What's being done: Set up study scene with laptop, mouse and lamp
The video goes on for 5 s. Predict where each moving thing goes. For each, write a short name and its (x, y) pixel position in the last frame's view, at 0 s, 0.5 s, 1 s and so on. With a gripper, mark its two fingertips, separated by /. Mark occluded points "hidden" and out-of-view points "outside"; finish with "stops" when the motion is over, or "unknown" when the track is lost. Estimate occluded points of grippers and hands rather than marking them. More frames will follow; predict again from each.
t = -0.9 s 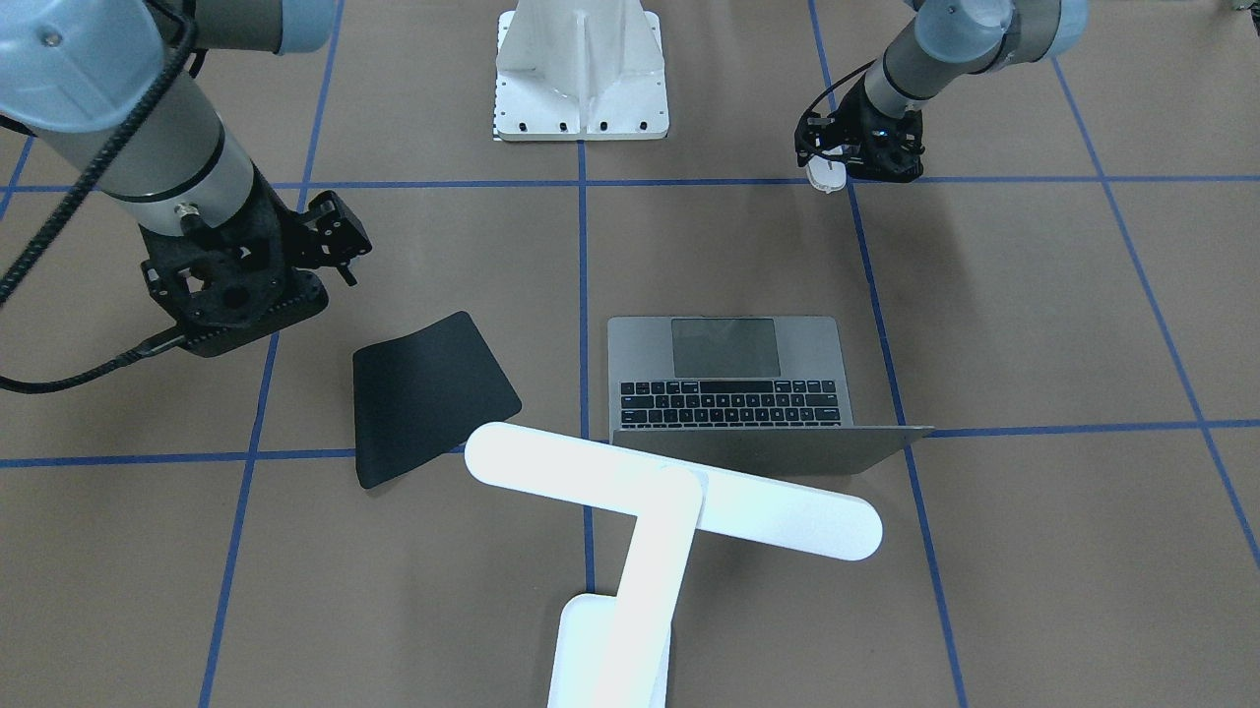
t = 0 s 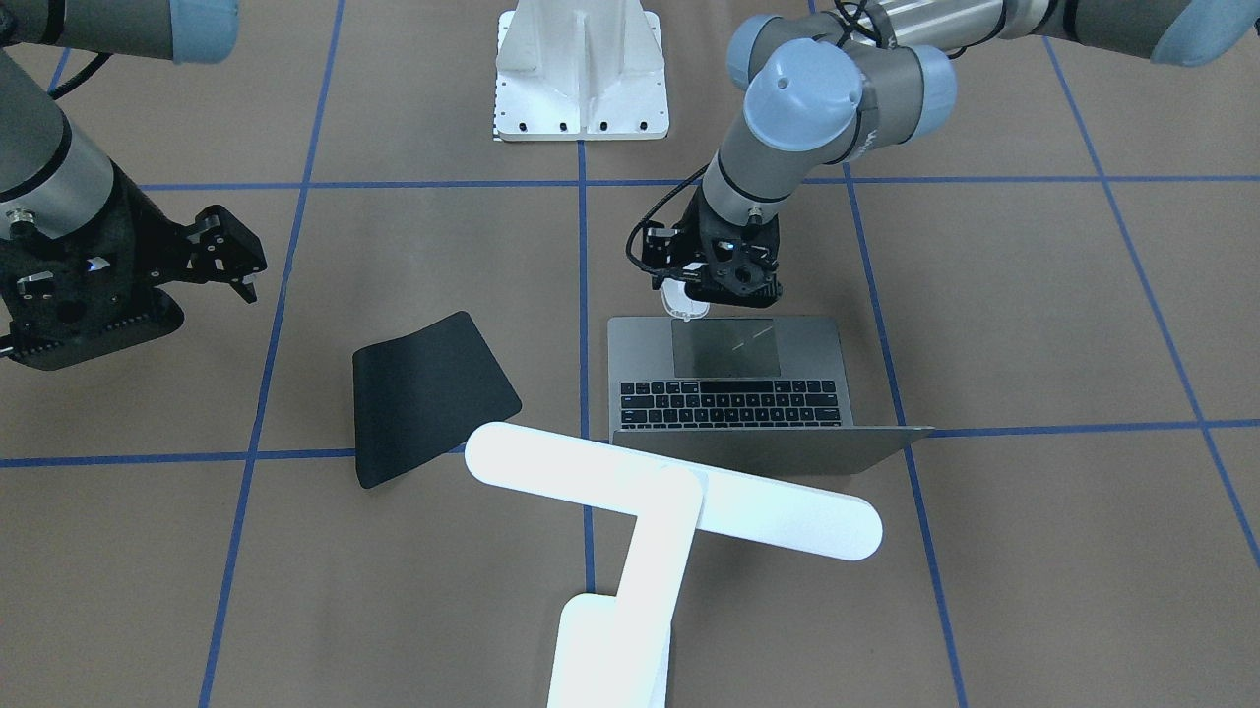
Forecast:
white computer mouse: (685, 291) (601, 312) (520, 332) (463, 348) (455, 363) (447, 377) (441, 387) stops
robot's left gripper: (707, 289)/(662, 283) (625, 321)/(577, 316) (544, 328)/(495, 325) (490, 349)/(440, 345) (470, 367)/(421, 362) (461, 360)/(403, 353) (470, 349)/(400, 340) (645, 306)/(573, 292) (908, 301)/(829, 278) (1215, 318)/(1131, 293) outside
robot's right gripper: (249, 295)/(142, 328) (202, 304)/(92, 333) (152, 311)/(39, 338) (140, 312)/(27, 338) (110, 315)/outside (105, 310)/outside (75, 291)/outside outside outside outside outside

